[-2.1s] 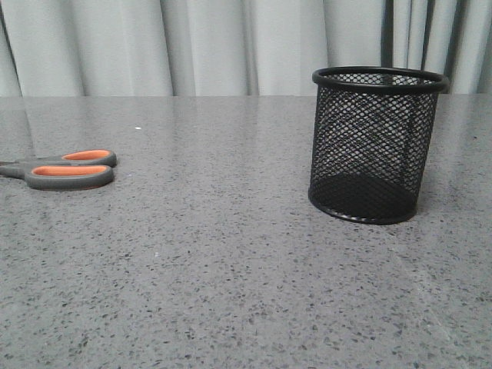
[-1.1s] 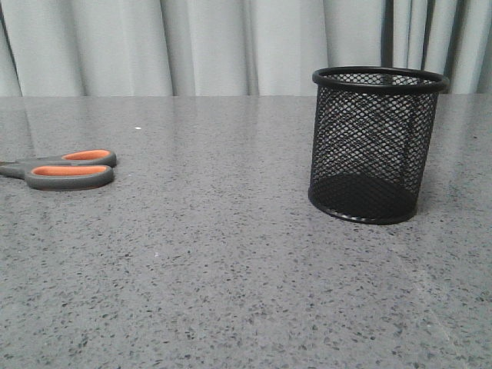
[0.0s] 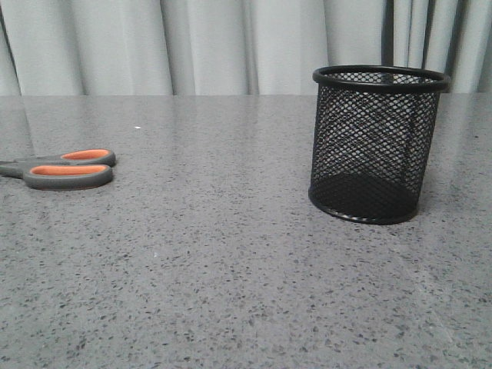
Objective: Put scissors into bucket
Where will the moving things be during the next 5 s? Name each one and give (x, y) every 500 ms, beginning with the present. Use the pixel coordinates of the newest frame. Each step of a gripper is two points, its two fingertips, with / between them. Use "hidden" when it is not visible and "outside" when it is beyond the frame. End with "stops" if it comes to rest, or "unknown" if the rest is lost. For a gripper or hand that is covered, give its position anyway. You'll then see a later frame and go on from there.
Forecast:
grey and orange scissors: (51, 169) (51, 169) (51, 169) (51, 169) (51, 169) (51, 169) (51, 170) (54, 129) (61, 66) hidden hidden
robot's left gripper: outside outside outside outside outside (3, 139)/outside (13, 164)/outside (8, 167)/outside (19, 22)/(6, 33) outside outside

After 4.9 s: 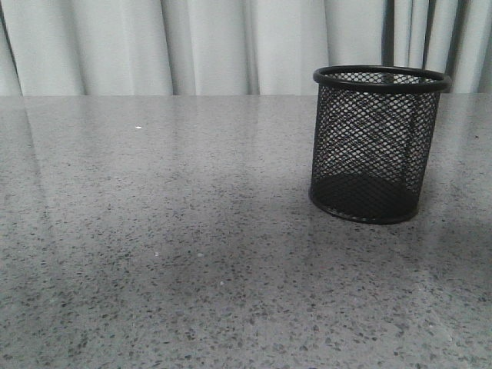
grey and orange scissors: hidden hidden hidden hidden hidden (401, 6) (428, 20) (435, 56) (424, 81) (420, 86) (420, 86)

